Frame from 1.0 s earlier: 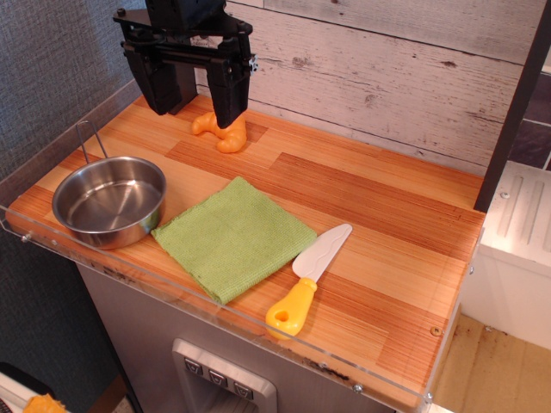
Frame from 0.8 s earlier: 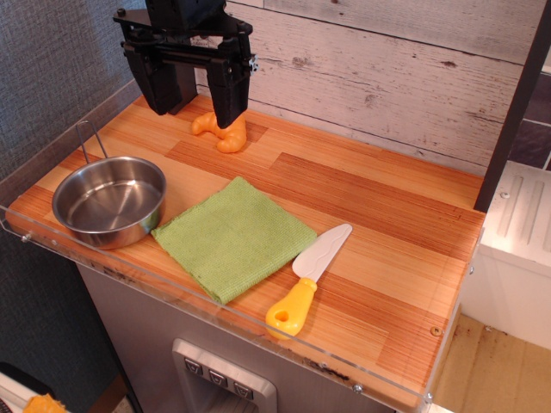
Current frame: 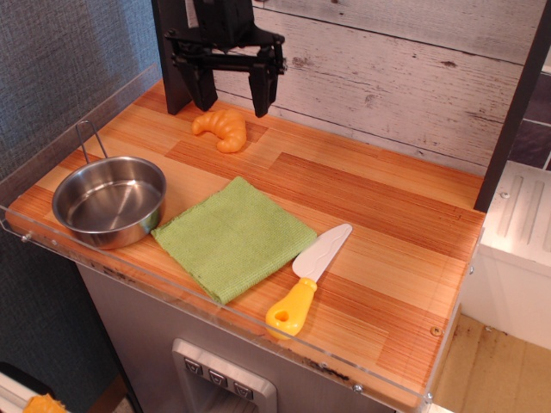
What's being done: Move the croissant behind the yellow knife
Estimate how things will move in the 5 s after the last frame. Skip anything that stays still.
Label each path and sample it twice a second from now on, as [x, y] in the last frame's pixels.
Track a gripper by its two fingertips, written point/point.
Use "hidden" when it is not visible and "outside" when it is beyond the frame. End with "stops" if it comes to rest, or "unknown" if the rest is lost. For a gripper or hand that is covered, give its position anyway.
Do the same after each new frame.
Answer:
orange toy croissant: [222, 130] [222, 130] [222, 130] [224, 130] [227, 130] [217, 130] [197, 112] [210, 186] [286, 197] [322, 199] [357, 201]
black robot gripper: [205, 109]/[260, 116] [200, 124]/[254, 133] [195, 135]/[249, 145] [200, 144]/[247, 152] [212, 144]/[247, 149] [198, 144]/[236, 149] [176, 128]/[221, 134] [190, 202]/[234, 214] [265, 207]/[307, 227] [302, 209]/[337, 231] [339, 211]/[366, 234]

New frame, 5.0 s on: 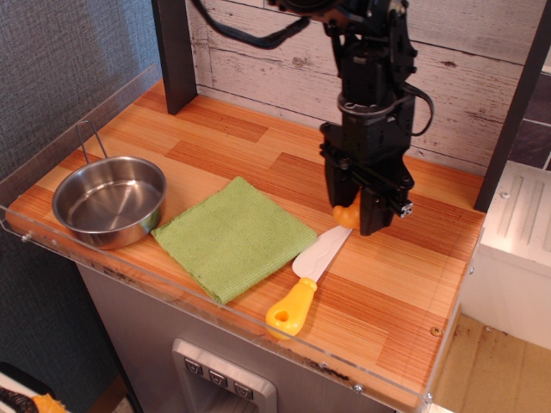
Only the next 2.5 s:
orange toy croissant: [357, 201] [373, 196] [384, 200] stops
black robot gripper: [339, 211]/[366, 234] [354, 205]/[383, 228] [356, 203]/[396, 226] [306, 176]/[365, 198] [184, 111]/[246, 126] [171, 106]/[232, 122]

